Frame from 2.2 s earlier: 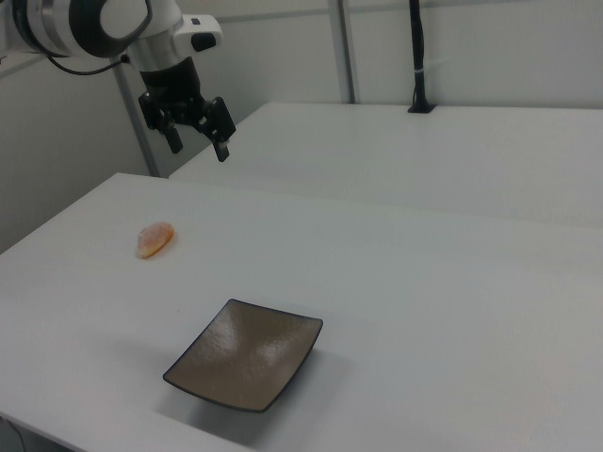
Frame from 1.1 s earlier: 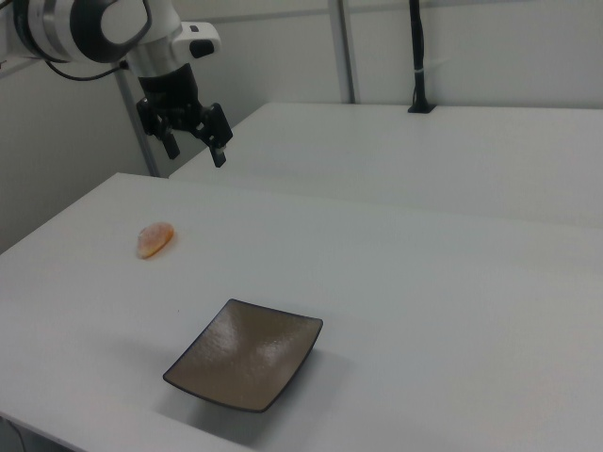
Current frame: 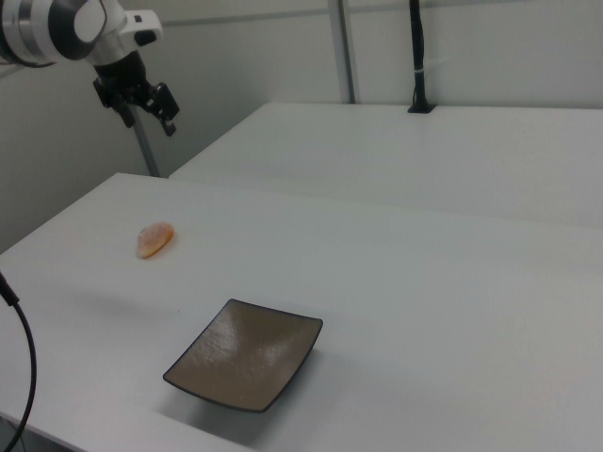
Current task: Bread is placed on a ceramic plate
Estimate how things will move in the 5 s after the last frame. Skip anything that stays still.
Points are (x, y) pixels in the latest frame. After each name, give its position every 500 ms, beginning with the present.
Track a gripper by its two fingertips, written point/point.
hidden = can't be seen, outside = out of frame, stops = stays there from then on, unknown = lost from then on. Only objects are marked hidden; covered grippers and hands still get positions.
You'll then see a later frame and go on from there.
bread roll: (155, 240) (155, 240) (155, 240) (155, 240) (155, 240) (155, 240) (155, 240) (158, 222) (162, 203) (166, 184) (173, 194)
gripper: (171, 133)/(134, 125) (163, 160)/(130, 152) (164, 190)/(132, 183) (168, 210)/(137, 204) (168, 223)/(138, 219) (170, 234)/(141, 231) (163, 237)/(141, 236) (157, 236)/(149, 235) (158, 209)/(152, 208) (168, 183)/(161, 182) (161, 174)/(154, 172)

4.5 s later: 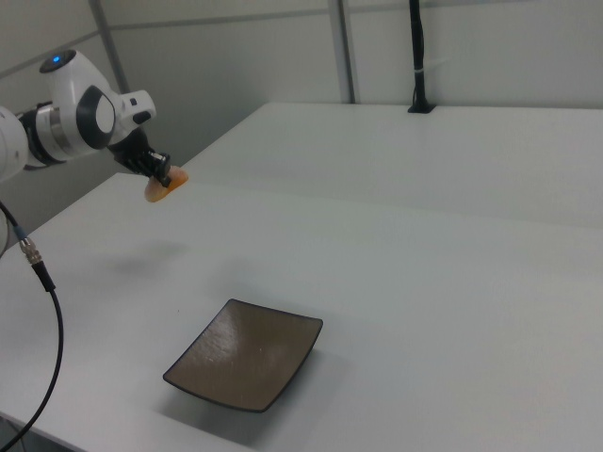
bread roll: (166, 184) (173, 194) (180, 204) (204, 253) (228, 302) (237, 330) (238, 347) (238, 356) stops
gripper: (168, 183)/(161, 182) (161, 174)/(154, 172) (182, 202)/(173, 201) (208, 257)/(198, 255) (233, 305)/(223, 302) (245, 338)/(233, 335) (253, 344)/(224, 335) (259, 337)/(219, 324) (244, 246)/(199, 235) (211, 180)/(168, 168) (204, 172)/(164, 161)

